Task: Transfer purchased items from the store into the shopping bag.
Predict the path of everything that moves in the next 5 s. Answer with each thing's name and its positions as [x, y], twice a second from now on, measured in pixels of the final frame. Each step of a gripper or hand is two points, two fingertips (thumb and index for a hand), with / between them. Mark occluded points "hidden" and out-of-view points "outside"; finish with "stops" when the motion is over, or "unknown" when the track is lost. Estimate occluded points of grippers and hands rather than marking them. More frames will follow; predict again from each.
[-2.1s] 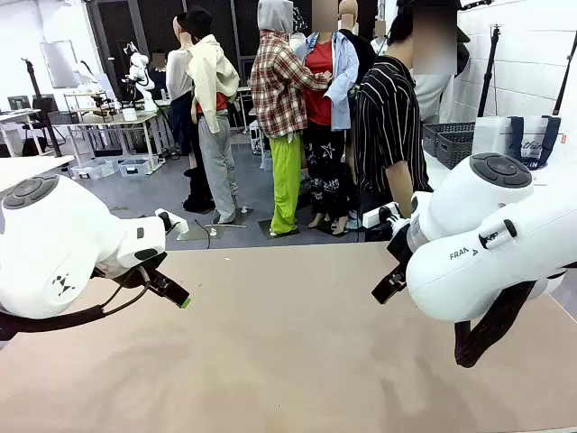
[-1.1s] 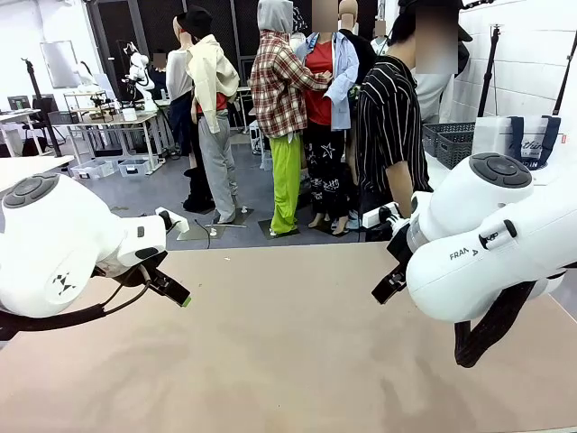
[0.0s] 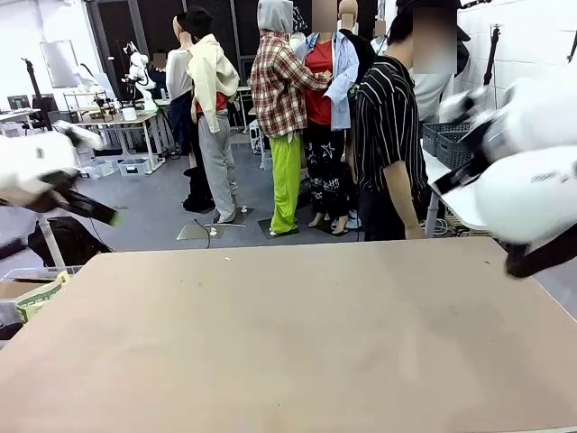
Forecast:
white tote bag with navy handles: hidden [522, 155] [522, 155] [523, 155] [524, 153] [508, 143] [462, 126] [414, 131] [352, 149] [289, 167] [274, 198]
hand on the left: [426, 251]/[421, 262] [426, 251]/[421, 262] [425, 217]/[416, 227] [463, 157]/[468, 165] [481, 153]/[493, 161] [461, 148]/[473, 153] [410, 143]/[425, 146] [382, 146]/[399, 148] outside outside outside
hand on the right: outside outside outside outside outside outside outside [392, 220]/[397, 227] [388, 234]/[392, 243] [383, 249]/[388, 258] [387, 253]/[391, 263]
robot's left gripper: [120, 224]/[85, 208] outside outside outside stops
robot's right gripper: [481, 173]/[441, 191] outside outside outside stops

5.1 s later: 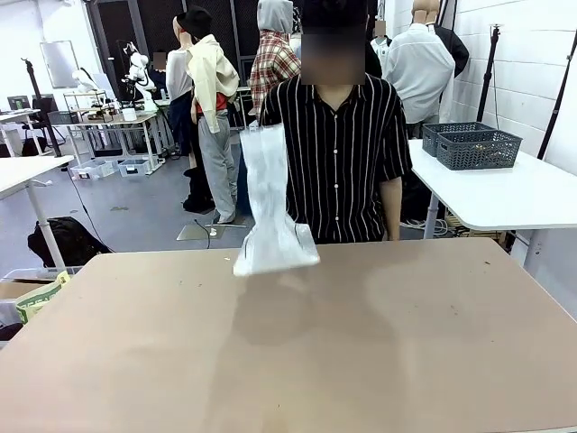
white tote bag with navy handles: [273, 205] [270, 268] stops
hand on the left: outside outside outside outside outside outside outside [330, 250]/[326, 259] [380, 221]/[383, 229] [423, 177]/[427, 185] [453, 166]/[459, 174]
hand on the right: [388, 253]/[392, 263] [378, 254]/[382, 264] [370, 253]/[374, 263] [364, 251]/[368, 261] [368, 252]/[373, 262] [361, 247]/[368, 255] [361, 238]/[368, 245] [362, 224]/[366, 230] outside outside outside
robot's left gripper: outside outside outside [78, 181]/[42, 187] [65, 186]/[28, 192] [175, 149]/[148, 156] [191, 144]/[165, 154] [260, 161]/[236, 172] [273, 181]/[248, 190] [283, 193]/[258, 203] [289, 207]/[263, 217]
robot's right gripper: outside outside outside [540, 153]/[489, 157] [540, 152]/[488, 155] [431, 161]/[386, 162] [430, 157]/[385, 158] [351, 190]/[309, 187] [326, 209]/[285, 203] [319, 220]/[279, 213] [319, 222]/[280, 213]

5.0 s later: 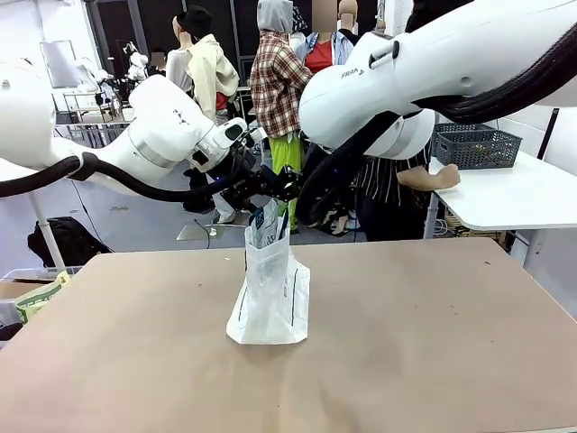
white tote bag with navy handles: [270, 268] [269, 266] [268, 263] [266, 259] [257, 260] [249, 272] stops
dark gray plastic basket: [478, 150] [478, 150] [478, 151] [476, 153] [468, 157] [463, 159] [456, 158] [442, 161] [405, 179] [375, 197] [361, 219]
yellow utility knife: hidden hidden hidden hidden hidden hidden hidden [455, 166] [413, 183] [381, 201] [366, 230]
hand on the left: [453, 166]/[459, 174] [458, 158]/[469, 165] [463, 149]/[478, 155] [463, 144]/[483, 150] [460, 150]/[476, 158] [466, 154]/[474, 165] [443, 154]/[456, 161] [413, 158]/[431, 162] [364, 178]/[379, 187] [331, 189]/[338, 205] [320, 209]/[321, 229]
robot's left gripper: [289, 207]/[263, 217] [287, 210]/[266, 217] [281, 214]/[272, 217] [250, 211]/[250, 211] [212, 213]/[212, 213] [216, 231]/[216, 231] stops
robot's right gripper: [319, 222]/[280, 213] [309, 224]/[286, 218] [297, 221]/[295, 220] [303, 218]/[302, 218] [310, 222]/[310, 222] [300, 235]/[300, 235] stops

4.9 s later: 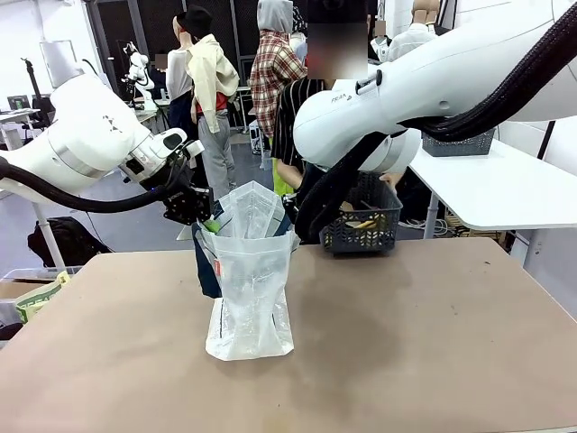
dark gray plastic basket: [360, 215] [368, 236] [373, 252] [375, 261] [376, 268] stops
brown spiral notebook: [343, 215] [347, 237] [350, 253] [351, 260] [352, 266] [352, 266] [352, 266] [356, 250] [363, 223] [370, 196] [281, 106]
yellow utility knife: [363, 226] [376, 250] [384, 268] [385, 276] [386, 281] stops
black stapler: [368, 214] [376, 234] [381, 250] [383, 258] [385, 265] stops
red-handled tool: hidden hidden [394, 249] [397, 259] [398, 267] stops
hand on the left: [320, 206]/[321, 226] [322, 223]/[322, 243] [323, 237]/[323, 256] [323, 244]/[324, 264] [323, 250]/[325, 270] [323, 250]/[325, 270] [331, 239]/[326, 251] [338, 224]/[333, 233] [343, 208]/[343, 220] [347, 192]/[353, 206] [270, 97]/[267, 96]
hand on the right: [381, 179]/[396, 194] [392, 195]/[407, 211] [399, 208]/[414, 225] [402, 216]/[416, 233] [404, 223]/[417, 239] stops

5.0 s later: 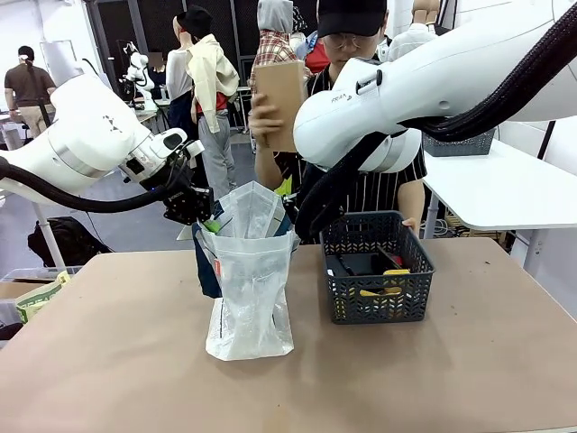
brown spiral notebook: [281, 106] [257, 195] [253, 244] [253, 275] stops
yellow utility knife: [386, 282] [386, 282] [386, 282] [386, 282] [386, 282] [388, 270] hidden hidden hidden hidden hidden
hand on the left: [270, 97]/[267, 96] [258, 167]/[250, 183] [302, 202]/[307, 212] [351, 232]/[367, 234] [368, 276]/[371, 290] [369, 269]/[377, 273] [324, 204]/[329, 200] [293, 174]/[292, 172] [278, 177]/[271, 183] [294, 197]/[289, 208] [358, 241]/[365, 255]

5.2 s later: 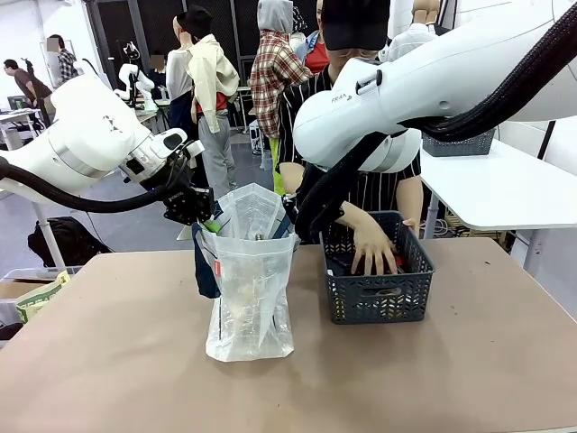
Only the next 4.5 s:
black stapler: [386, 265] [382, 267] [379, 270] [380, 265] [381, 261] [376, 252] [367, 240] [334, 231] [285, 224] [256, 235]
black and red pen: [352, 270] [347, 271] [342, 272] stops
hand on the left: [383, 259]/[396, 273] [383, 262]/[383, 279] [382, 265]/[370, 284] [380, 254]/[378, 272] [378, 243]/[386, 261] [370, 232]/[378, 251] [357, 222]/[359, 241] [328, 212]/[324, 227] [288, 202]/[277, 211] [266, 214]/[249, 221]

